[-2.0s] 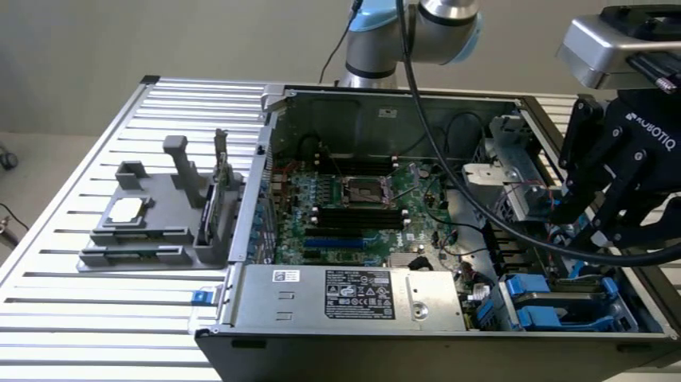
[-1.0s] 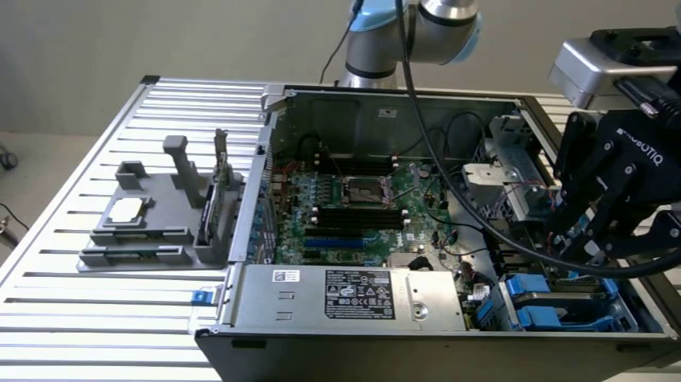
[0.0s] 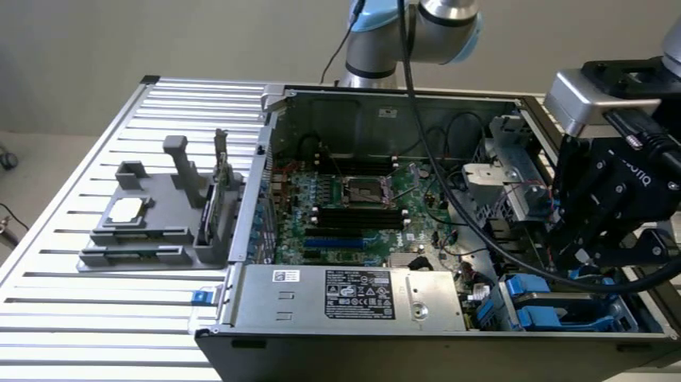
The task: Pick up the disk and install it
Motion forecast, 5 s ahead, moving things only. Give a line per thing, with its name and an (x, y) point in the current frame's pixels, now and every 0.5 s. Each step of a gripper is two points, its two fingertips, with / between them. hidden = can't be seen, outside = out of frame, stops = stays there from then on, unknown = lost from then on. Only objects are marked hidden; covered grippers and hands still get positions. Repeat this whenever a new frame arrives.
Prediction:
gripper: (549, 252)/(559, 272) (549, 261)/(555, 272) (547, 266)/(552, 276) (544, 270)/(549, 280) (540, 274)/(545, 284) (536, 278)/(541, 288) (533, 281)/(538, 291) (538, 276)/(543, 286) (547, 267)/(552, 278) stops

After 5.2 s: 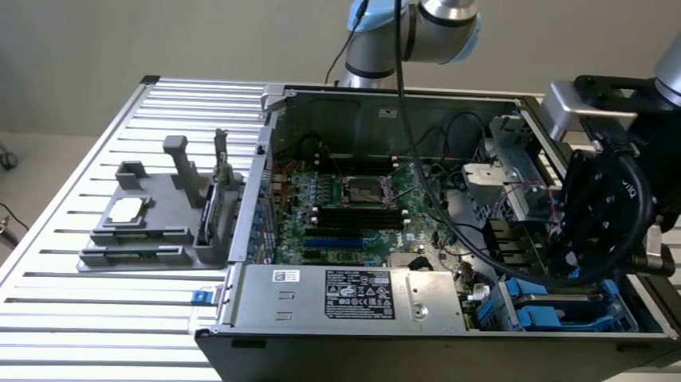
gripper: (549, 264)/(552, 274) (549, 264)/(551, 274) (549, 263)/(550, 273) (549, 263)/(549, 272) (549, 263)/(548, 272) (548, 264)/(545, 273) (547, 266)/(543, 274) (548, 266)/(545, 273) (553, 263)/(549, 271) (558, 260)/(554, 268) (563, 258)/(559, 266)

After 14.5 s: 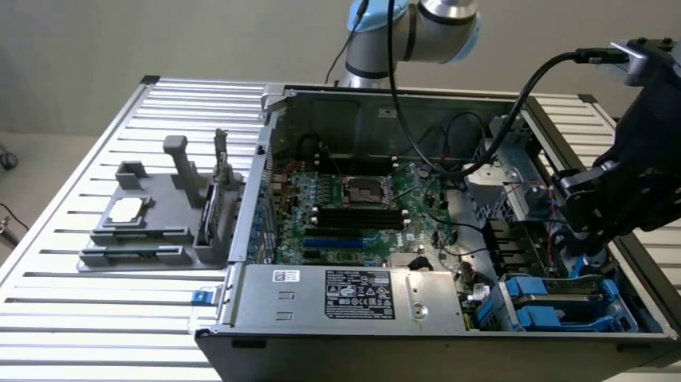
gripper: (577, 254)/(566, 254) (577, 254)/(566, 254) (578, 254)/(566, 253) (581, 252)/(569, 250) (581, 252)/(569, 251) (584, 251)/(572, 249) (593, 241)/(581, 240) (597, 242)/(584, 240) (598, 245)/(585, 243) stops

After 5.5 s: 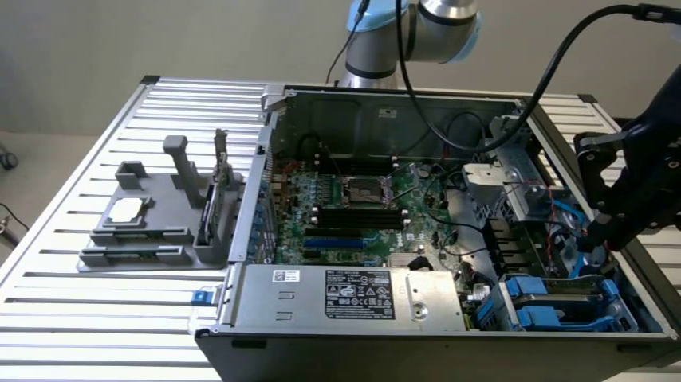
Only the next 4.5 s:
gripper: (600, 249)/(586, 245) (602, 250)/(588, 246) (612, 251)/(598, 247) (618, 252)/(604, 247) (619, 253)/(605, 249) (616, 256)/(602, 250) (619, 258)/(605, 252) (626, 261)/(612, 256) (621, 265)/(608, 259) (615, 270)/(602, 263)

